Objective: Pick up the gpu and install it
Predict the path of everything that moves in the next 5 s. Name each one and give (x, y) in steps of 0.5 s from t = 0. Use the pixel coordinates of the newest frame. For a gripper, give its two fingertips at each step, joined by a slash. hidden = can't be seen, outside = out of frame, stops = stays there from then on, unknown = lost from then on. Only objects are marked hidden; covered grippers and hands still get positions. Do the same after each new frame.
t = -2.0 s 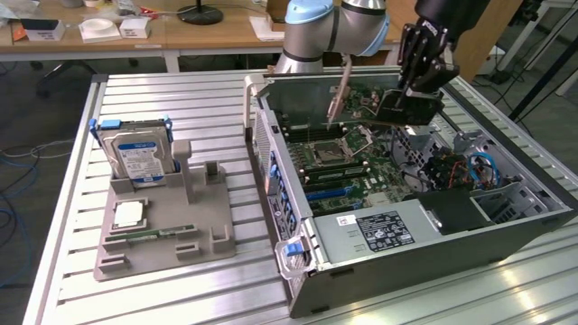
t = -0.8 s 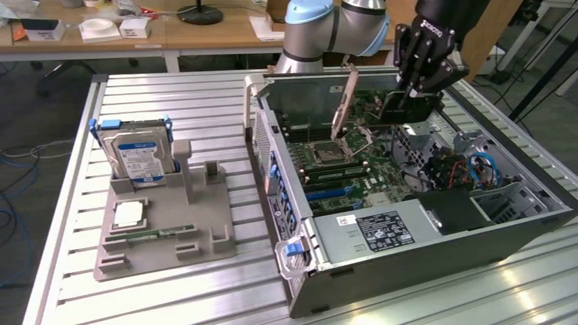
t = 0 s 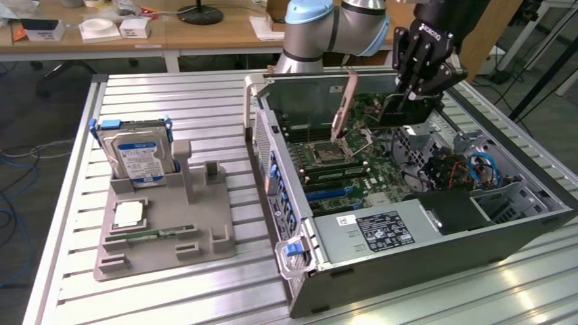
graphics card with black cooler: (383, 109) (382, 113) (381, 117) (378, 122) (373, 126) (368, 130) (365, 135) (361, 139) (357, 144) (352, 149) (348, 153)
gripper: (398, 103)/(403, 109) (398, 106)/(403, 113) (395, 111)/(400, 117) (391, 116)/(397, 122) (387, 120)/(392, 127) (383, 125)/(387, 131) (378, 129)/(383, 136) (374, 134)/(379, 140) (370, 138)/(375, 144) (366, 142)/(370, 149) (362, 146)/(366, 153)

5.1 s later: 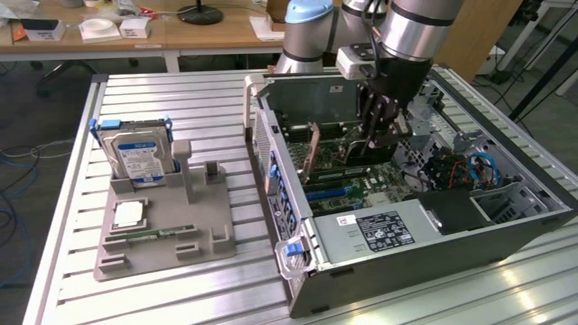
graphics card with black cooler: (348, 153) (345, 157) (342, 160) (340, 164) (339, 166) (338, 168) (336, 172) (334, 173) (333, 175) (331, 177) (330, 179)
gripper: (362, 147)/(366, 153) (358, 151)/(362, 157) (354, 155)/(358, 161) (351, 158)/(354, 165) (351, 158)/(354, 165) (349, 161)/(353, 168) (348, 164)/(351, 171) (345, 168)/(349, 174) (344, 170)/(347, 176) (342, 171)/(346, 178) (339, 173)/(342, 180)

